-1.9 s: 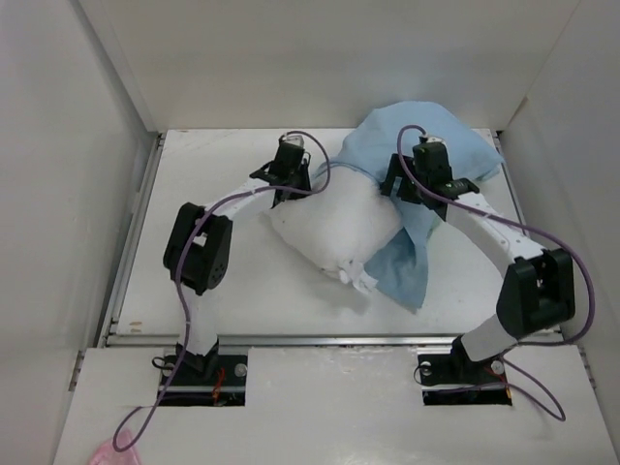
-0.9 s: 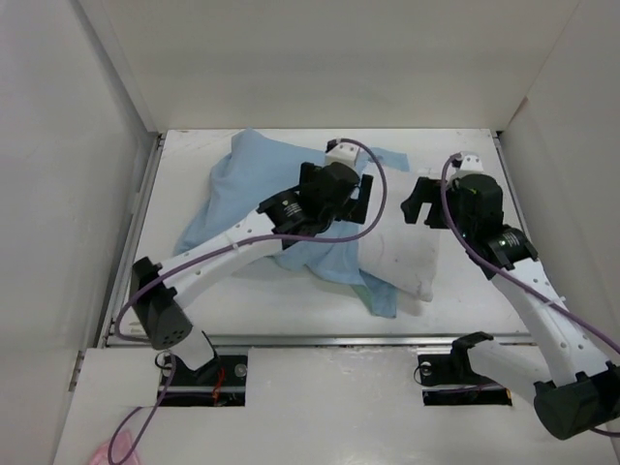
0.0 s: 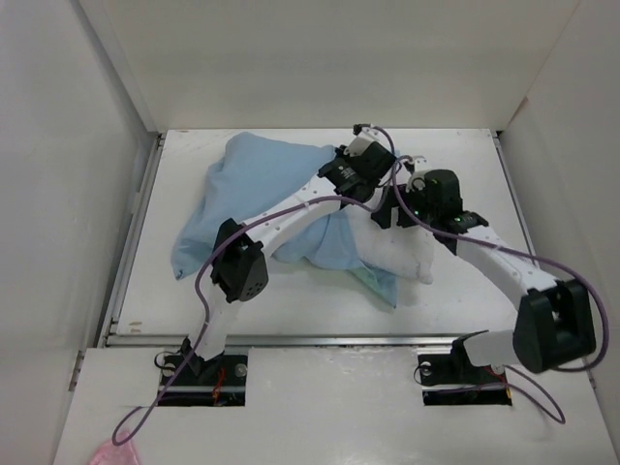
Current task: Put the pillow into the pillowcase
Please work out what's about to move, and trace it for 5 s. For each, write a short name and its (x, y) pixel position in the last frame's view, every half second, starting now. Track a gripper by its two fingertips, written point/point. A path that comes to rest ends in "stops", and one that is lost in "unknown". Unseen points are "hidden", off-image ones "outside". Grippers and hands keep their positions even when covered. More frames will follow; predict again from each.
white pillow: (337, 207) (302, 201) (266, 215) (269, 216) (272, 217) (267, 225) (256, 236) (245, 248) (240, 253) stops
blue and green pillowcase: (282, 211) (260, 211) (231, 221) (235, 222) (240, 222) (235, 231) (224, 245) (212, 259) (207, 265) stops
robot's left gripper: (328, 174)/(329, 175) (356, 168)/(358, 168) (351, 194)/(353, 195) (332, 174)/(371, 188) (323, 216)/(358, 224) (321, 242)/(331, 242) (356, 260)/(358, 260) (355, 275)/(372, 285) (303, 195)/(348, 195) (259, 183)/(291, 180) (275, 184)/(276, 184)
robot's right gripper: (371, 215)/(395, 210) (337, 196)/(337, 196) (302, 218)/(303, 216) (355, 206)/(362, 191) (376, 206)/(401, 203) (360, 232)/(379, 229) (349, 225)/(349, 225) (321, 241)/(322, 241) (359, 204)/(372, 198) (349, 180)/(370, 179) (303, 200)/(311, 198)

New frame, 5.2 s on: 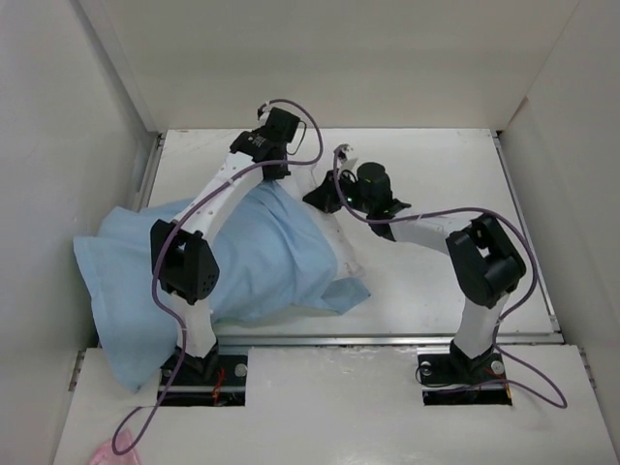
white pillow: (236, 251) (251, 221) (229, 209) (228, 209) (227, 209) (208, 205) (240, 191) (256, 191) (258, 194) stops
blue and green pillowcase: (204, 264) (234, 226) (211, 213) (210, 213) (208, 212) (191, 210) (229, 200) (248, 203) (248, 203) (245, 201) (241, 201)
robot's left gripper: (272, 175)/(274, 175) (340, 132)/(342, 132) (401, 158)/(403, 158) (316, 157)/(359, 164) (315, 216)/(345, 230) (290, 221)/(292, 222) (298, 147)/(301, 147) (323, 154)/(326, 155) (330, 156)/(333, 157) (332, 159)/(335, 159) (329, 163)/(332, 164)
robot's right gripper: (303, 198)/(303, 198) (326, 189)/(326, 189) (305, 196)/(307, 194) (355, 201)/(378, 199) (385, 207)/(412, 213) (382, 212)/(409, 216) (354, 223)/(374, 215) (341, 213)/(367, 206) (338, 222)/(360, 216) (311, 216)/(331, 212) (308, 184)/(319, 188)

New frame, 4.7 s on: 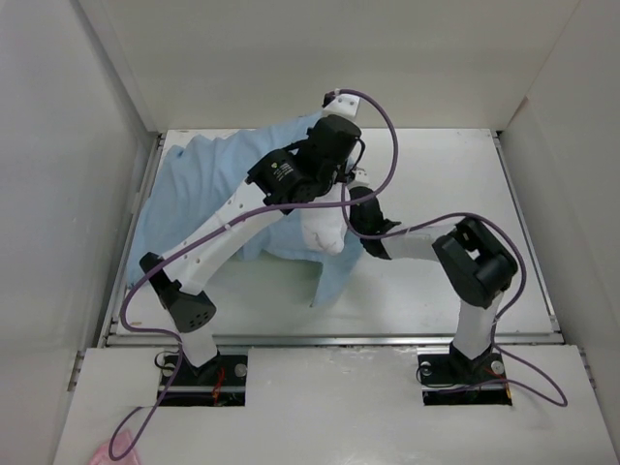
white pillow: (257, 194) (260, 195) (280, 195) (300, 201) (299, 200) (309, 198) (315, 191) (319, 191) (320, 193) (314, 191) (303, 187)
blue and green pillowcase: (244, 201) (248, 203) (275, 210) (296, 214) (295, 209) (306, 199) (311, 190) (312, 189) (314, 189) (311, 189) (299, 186)
robot's left gripper: (332, 160)/(335, 160) (326, 164)/(329, 164) (336, 153)/(340, 153) (344, 176)/(347, 176) (336, 168)/(339, 168) (364, 216)/(387, 230) (361, 166)/(394, 187) (355, 148)/(386, 178) (390, 173)/(398, 182) (383, 191)/(385, 192) (364, 175)/(390, 192)
robot's right gripper: (304, 206)/(325, 210) (314, 179)/(314, 179) (358, 203)/(358, 203) (405, 222)/(405, 222) (405, 216)/(405, 216) (410, 184)/(410, 184) (412, 178)/(412, 178) (412, 180)/(412, 180) (415, 187)/(415, 187) (435, 182)/(435, 182) (404, 181)/(404, 181)

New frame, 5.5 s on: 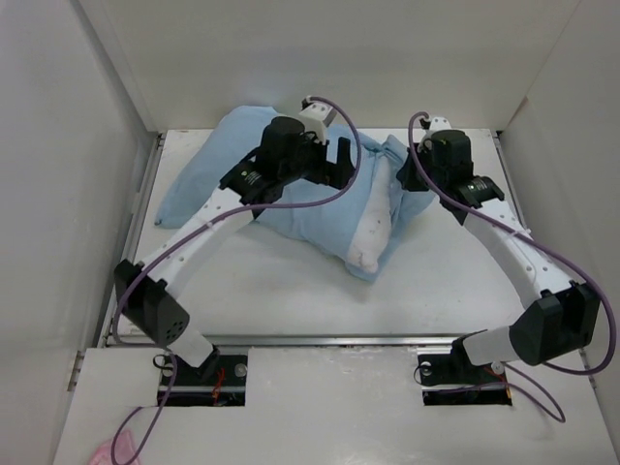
white pillow: (293, 184) (292, 180) (288, 177) (275, 170) (273, 169) (270, 167) (272, 165) (286, 163) (285, 163) hidden hidden
blue and green pillowcase: (288, 181) (288, 180) (285, 177) (275, 172) (271, 171) (268, 169) (270, 167) (288, 165) (289, 165) (290, 168) (291, 170)
robot's left gripper: (322, 157)/(356, 171) (335, 212)/(365, 231) (361, 210)/(383, 241) (353, 196)/(355, 198) (351, 191)/(353, 193) (351, 187)/(353, 189) (359, 184)/(361, 185) (358, 183)/(388, 192) (315, 143)/(355, 148) (334, 168)/(360, 172) (300, 148)/(334, 147)
robot's right gripper: (398, 173)/(398, 173) (392, 176)/(425, 175) (426, 204)/(458, 214) (411, 220)/(437, 228) (387, 203)/(401, 207) (369, 185)/(370, 185) (385, 203)/(385, 203) (395, 209)/(395, 209) (385, 196)/(385, 196) (372, 176)/(372, 176) (380, 178)/(397, 179)

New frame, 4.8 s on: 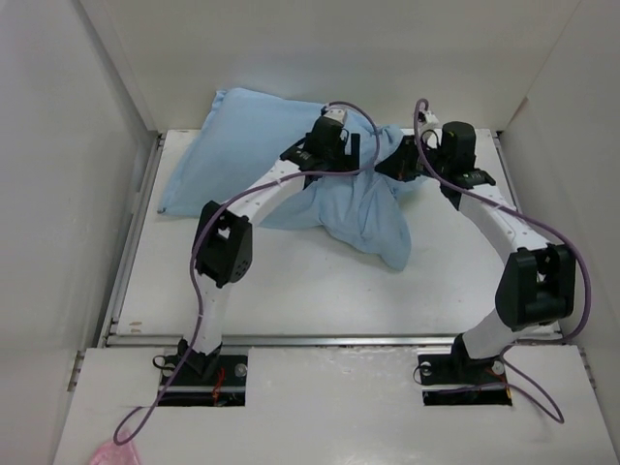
white pillow: hidden hidden hidden hidden hidden hidden (267, 165) (274, 156) (284, 141) (295, 161) (307, 208)
blue and green pillowcase: (292, 170) (291, 171) (290, 170) (290, 170) (291, 171) (274, 171) (275, 172) (283, 163) (298, 147) (310, 166) (320, 213)
robot's left gripper: (326, 164)/(355, 166) (321, 147)/(354, 153) (343, 197)/(368, 205) (344, 186)/(357, 190) (353, 186)/(354, 187) (364, 184)/(367, 186) (220, 126)/(257, 118) (173, 119)/(202, 107) (222, 104)/(223, 103) (218, 114)/(221, 113) (237, 205)/(240, 204)
robot's right gripper: (376, 167)/(376, 166) (388, 182)/(409, 182) (401, 169)/(423, 170) (386, 178)/(405, 178) (380, 181)/(380, 181) (354, 172)/(357, 172) (384, 135)/(409, 139) (374, 146)/(397, 157) (369, 142)/(369, 142) (418, 98)/(418, 98) (393, 219)/(397, 218)

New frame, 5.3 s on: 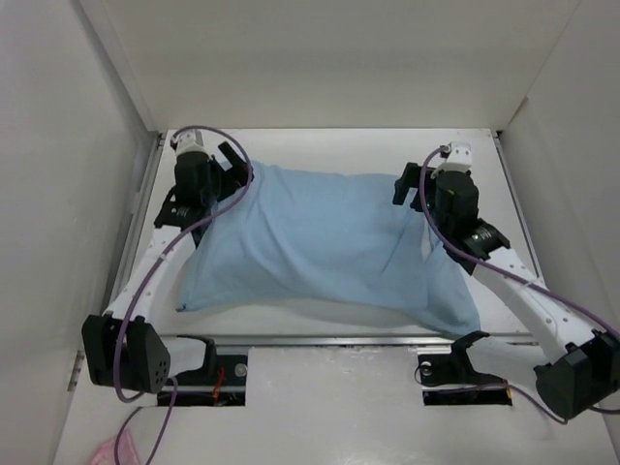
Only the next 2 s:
blue and green pillowcase: (326, 243) (327, 190) (327, 136) (331, 134) (340, 213)
robot's left gripper: (219, 183)/(249, 167) (202, 165)/(227, 147) (249, 161)/(250, 161) (202, 63)/(204, 63) (217, 250)/(244, 231)
robot's right gripper: (398, 181)/(432, 185) (423, 165)/(451, 179) (421, 180)/(421, 180) (438, 69)/(439, 69) (413, 247)/(439, 253)

